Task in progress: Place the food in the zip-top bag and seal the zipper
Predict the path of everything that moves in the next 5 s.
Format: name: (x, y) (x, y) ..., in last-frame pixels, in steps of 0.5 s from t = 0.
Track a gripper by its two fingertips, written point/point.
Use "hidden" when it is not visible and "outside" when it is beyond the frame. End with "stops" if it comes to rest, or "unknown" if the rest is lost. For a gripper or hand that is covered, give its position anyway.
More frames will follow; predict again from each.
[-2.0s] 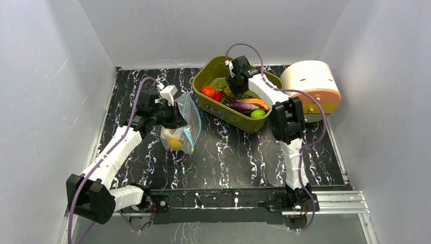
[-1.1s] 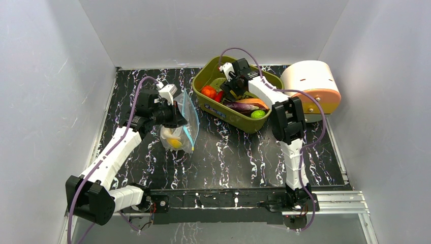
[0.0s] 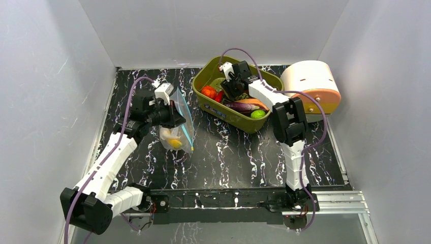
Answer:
clear zip-top bag with blue zipper: (178, 124) (178, 124) (178, 124) (178, 122) (185, 123) (186, 126) (187, 128) (189, 129) (190, 129) (188, 127) (185, 125)
yellow toy starfruit: hidden hidden hidden (203, 91) (183, 118) (181, 117) (188, 116) (191, 117) (191, 123) (189, 133) (187, 139)
robot's right gripper: (230, 95)/(236, 89) (230, 87)/(238, 82) (221, 85)/(230, 82) (201, 103)/(208, 99) (181, 128)/(185, 124) (179, 125)/(184, 123) (187, 125)/(194, 124) (192, 129)/(200, 128) (190, 125)/(199, 124) (189, 124)/(199, 123) (191, 116)/(201, 112)

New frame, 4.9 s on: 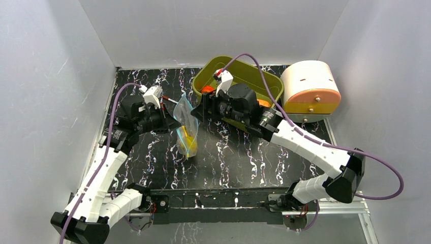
clear zip-top bag with blue zipper: (187, 126) (179, 122) (172, 117) (175, 121) (178, 127) (179, 129) stops
yellow toy starfruit: (189, 140) (181, 136) (174, 132) (176, 136) (180, 141) (181, 143) stops
robot's left gripper: (180, 124)/(180, 124) (179, 121)/(179, 121) (168, 114)/(168, 114) (169, 126)/(169, 126) (172, 127)/(172, 127) (176, 131)/(176, 131) stops
robot's right gripper: (192, 112)/(202, 107) (206, 99)/(218, 92) (229, 83)/(242, 77) (240, 91)/(252, 87) (239, 89)/(249, 85) (238, 99)/(246, 94) (238, 92)/(248, 85) (235, 93)/(250, 96) (240, 99)/(255, 105) (240, 101)/(249, 104) (238, 99)/(241, 100)

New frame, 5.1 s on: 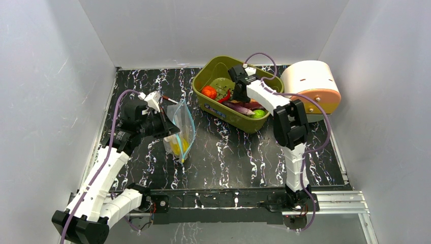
orange and dark red toy steak slice: (248, 104) (247, 103) (247, 103) (246, 102) (244, 101) (242, 100) (242, 99) (238, 99) stops
robot's right gripper: (239, 100)/(243, 100) (236, 97)/(239, 98) (238, 92)/(252, 97) (238, 97)/(252, 104) (238, 97)/(247, 100) (235, 94)/(242, 95) (233, 89)/(245, 94) (234, 91)/(247, 102) (237, 91)/(249, 103) (241, 95)/(243, 97) (240, 92)/(241, 93)

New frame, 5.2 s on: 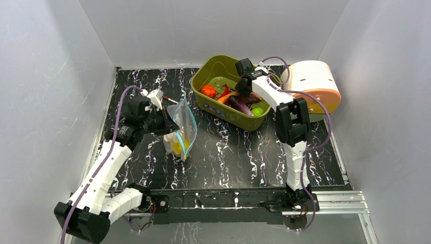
clear zip-top bag with blue zipper: (181, 129) (179, 125) (180, 121) (187, 120) (191, 120) (193, 123) (195, 124) (193, 125) (198, 125) (194, 126) (191, 135)
yellow toy starfruit: (182, 143) (181, 141) (184, 137) (190, 136) (194, 136) (194, 140) (196, 139) (192, 138) (199, 141) (195, 141) (190, 146)
orange and dark red toy steak slice: (238, 98) (240, 89) (246, 78) (245, 66) (229, 69) (206, 78) (196, 92) (196, 105) (196, 101) (195, 107) (203, 123)
purple toy eggplant: (240, 106) (244, 106) (245, 104) (240, 103) (238, 98) hidden hidden hidden (237, 97) stops
robot's left gripper: (178, 127)/(178, 127) (177, 126)/(177, 126) (175, 120)/(175, 120) (178, 114)/(178, 114) (184, 117)/(184, 117) (186, 117)/(186, 117) (188, 116)/(188, 116) (189, 116)/(189, 116) (190, 116)/(190, 116) (190, 117)/(190, 117) (191, 119)/(191, 119)
robot's right gripper: (240, 92)/(241, 93) (240, 87)/(241, 88) (242, 79)/(243, 80) (246, 67)/(247, 67) (241, 63)/(242, 63) (218, 73)/(219, 72) (200, 87)/(201, 86) (197, 107)/(197, 106) (198, 108)/(199, 107) (196, 109)/(197, 108) (201, 127)/(207, 113)

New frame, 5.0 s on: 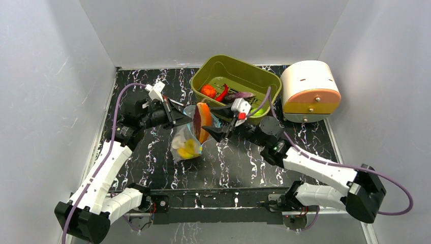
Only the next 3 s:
clear zip-top bag with blue zipper: (191, 135) (184, 137) (185, 136) (184, 135) (188, 130) (199, 128) (194, 127)
yellow toy starfruit: (190, 146) (186, 147) (186, 146) (184, 145) (184, 141) (201, 139) (198, 139)
orange and dark red toy steak slice: (203, 123) (211, 129) (211, 129) (208, 129) (206, 127) (207, 115) (200, 119)
robot's right gripper: (203, 124)/(210, 110) (209, 106)/(222, 103) (217, 120)/(235, 113) (217, 128)/(221, 126) (219, 122)/(219, 122) (217, 114)/(218, 114) (203, 120)/(204, 120)

